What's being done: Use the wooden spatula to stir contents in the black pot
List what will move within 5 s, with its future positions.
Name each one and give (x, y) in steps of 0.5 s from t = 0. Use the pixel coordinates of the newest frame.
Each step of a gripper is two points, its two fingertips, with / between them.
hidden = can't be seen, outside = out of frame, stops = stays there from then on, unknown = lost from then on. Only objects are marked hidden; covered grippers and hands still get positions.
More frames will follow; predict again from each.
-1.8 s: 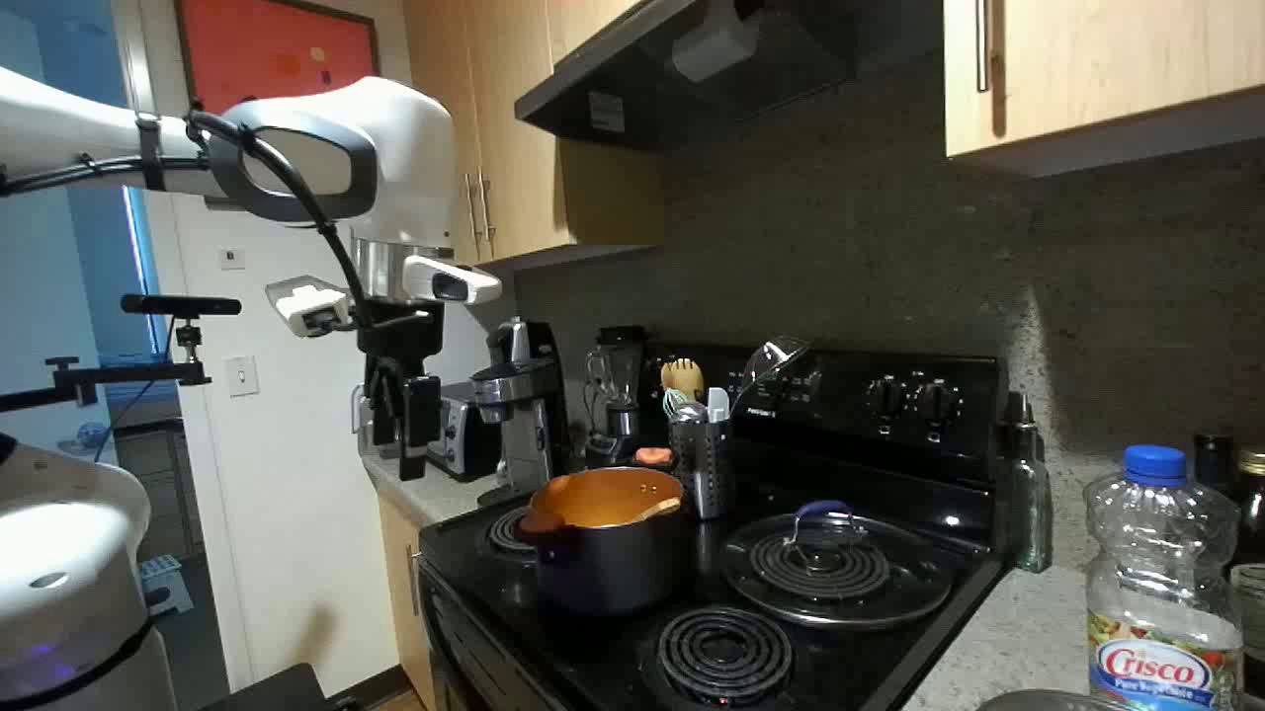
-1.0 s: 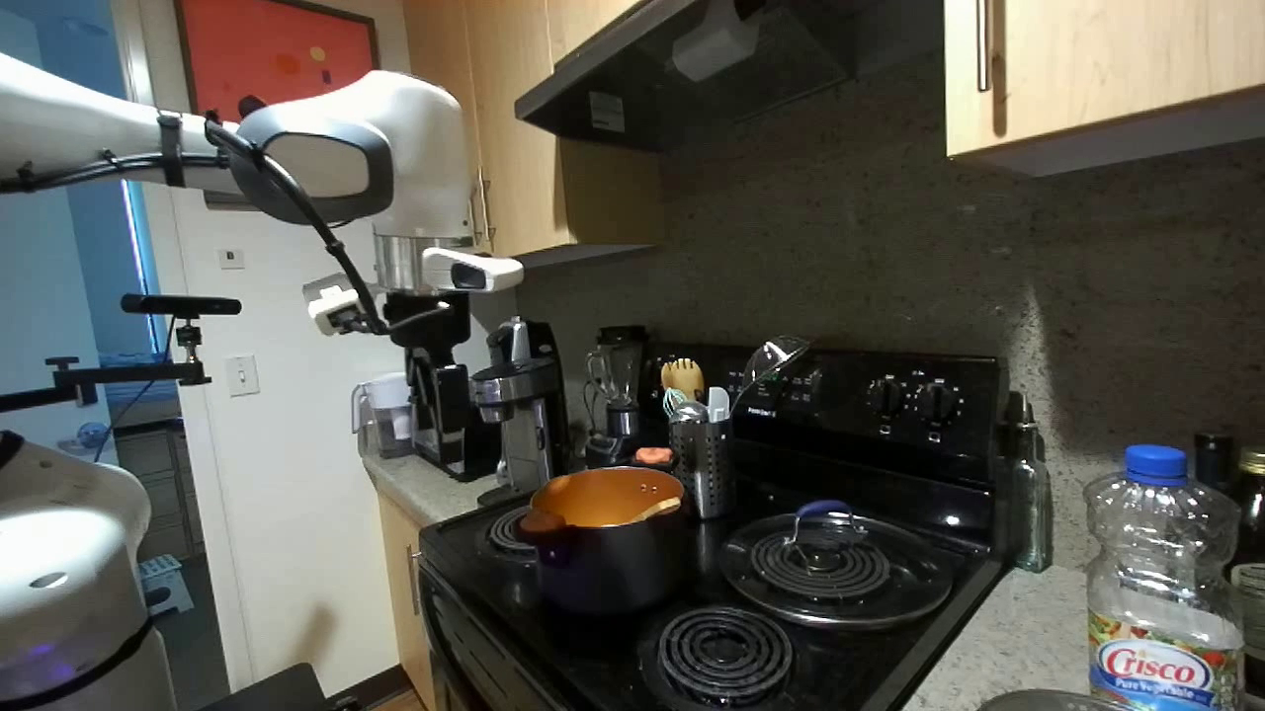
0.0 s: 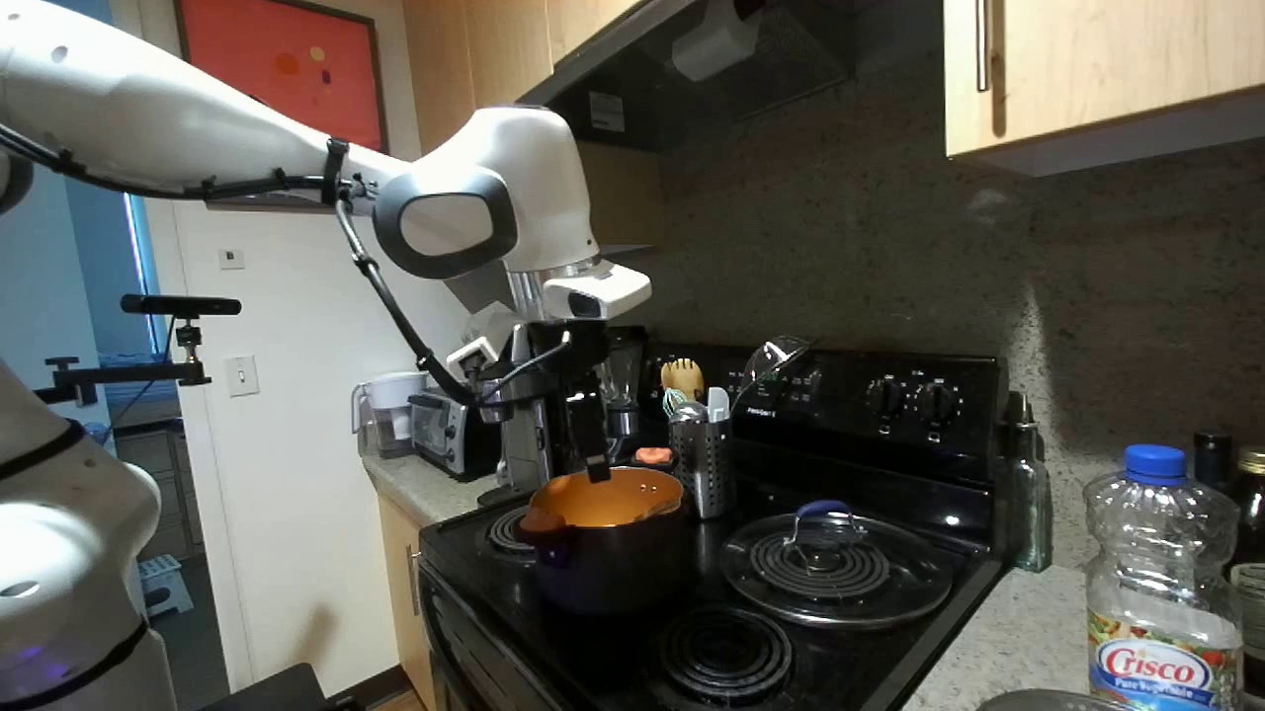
wooden spatula: (611, 539) (611, 539) (611, 539) (611, 539) (611, 539) (606, 537) (605, 528) (622, 510) (641, 491) (640, 488) (632, 483)
gripper: (603, 476)/(594, 436) (643, 490)/(635, 444) (641, 492)/(634, 445) (646, 511)/(638, 464) (670, 533)/(665, 486) (675, 517)/(673, 497) (672, 481)/(671, 473) (673, 448)/(672, 441) (686, 406)/(685, 401) (679, 405)/(677, 399) (659, 401)/(656, 397)

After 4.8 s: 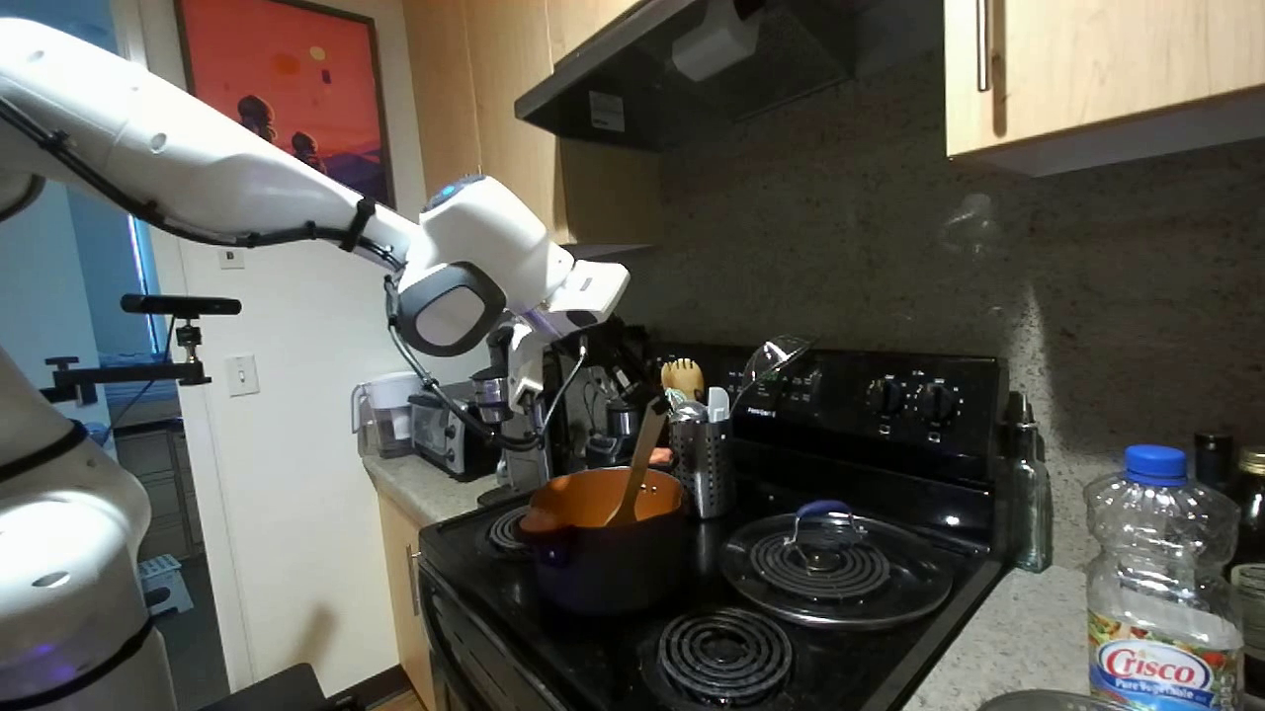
wooden spatula: (632, 490) (632, 472) (632, 454) (637, 446) (637, 470) (620, 492) (605, 468) (587, 460) (572, 457) (581, 451) (592, 447)
gripper: (666, 408)/(663, 403) (656, 377)/(653, 373) (654, 347)/(650, 343) (659, 353)/(656, 348) (670, 372)/(667, 367) (638, 415)/(635, 410) (620, 376)/(617, 372) (603, 371)/(600, 367) (588, 367)/(584, 363) (588, 362)/(584, 359) (607, 349)/(603, 347)

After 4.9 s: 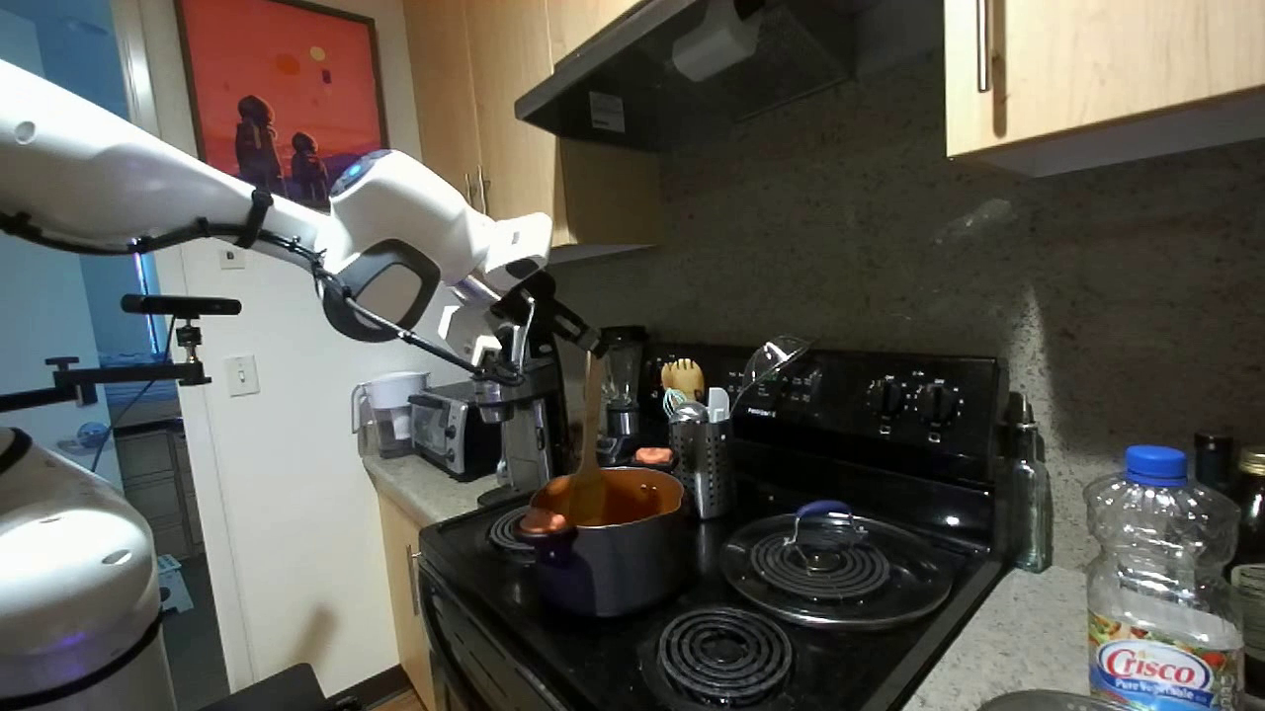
wooden spatula: (589, 446) (614, 451) (639, 456) (660, 461) (627, 466) (593, 472) (572, 472) (568, 464) (573, 456) (593, 451) (617, 448)
gripper: (603, 351)/(599, 348) (637, 343)/(632, 341) (663, 347)/(658, 344) (682, 361)/(677, 357) (646, 382)/(641, 378) (601, 395)/(597, 391) (590, 372)/(585, 369) (581, 366)/(576, 363) (587, 361)/(582, 359) (608, 358)/(604, 355) (637, 353)/(632, 350)

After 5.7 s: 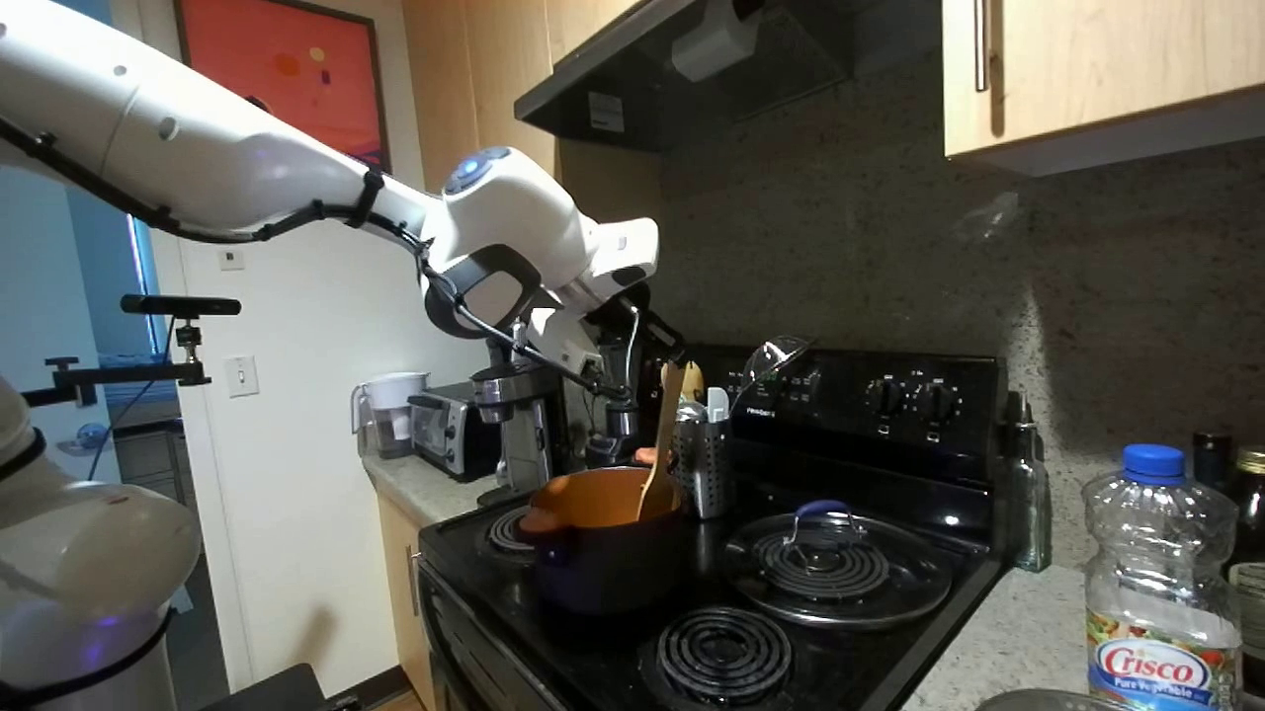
wooden spatula: (660, 452) (652, 469) (644, 486) (609, 495) (595, 483) (582, 469) (577, 461) (596, 456) (624, 451) (643, 460) (660, 468)
gripper: (685, 361)/(681, 358) (690, 389)/(685, 385) (668, 397)/(663, 393) (628, 400)/(624, 397) (613, 388)/(608, 385) (596, 379)/(591, 377) (585, 372)/(580, 371) (599, 370)/(594, 369) (634, 355)/(629, 354) (669, 356)/(663, 355) (668, 375)/(657, 372)

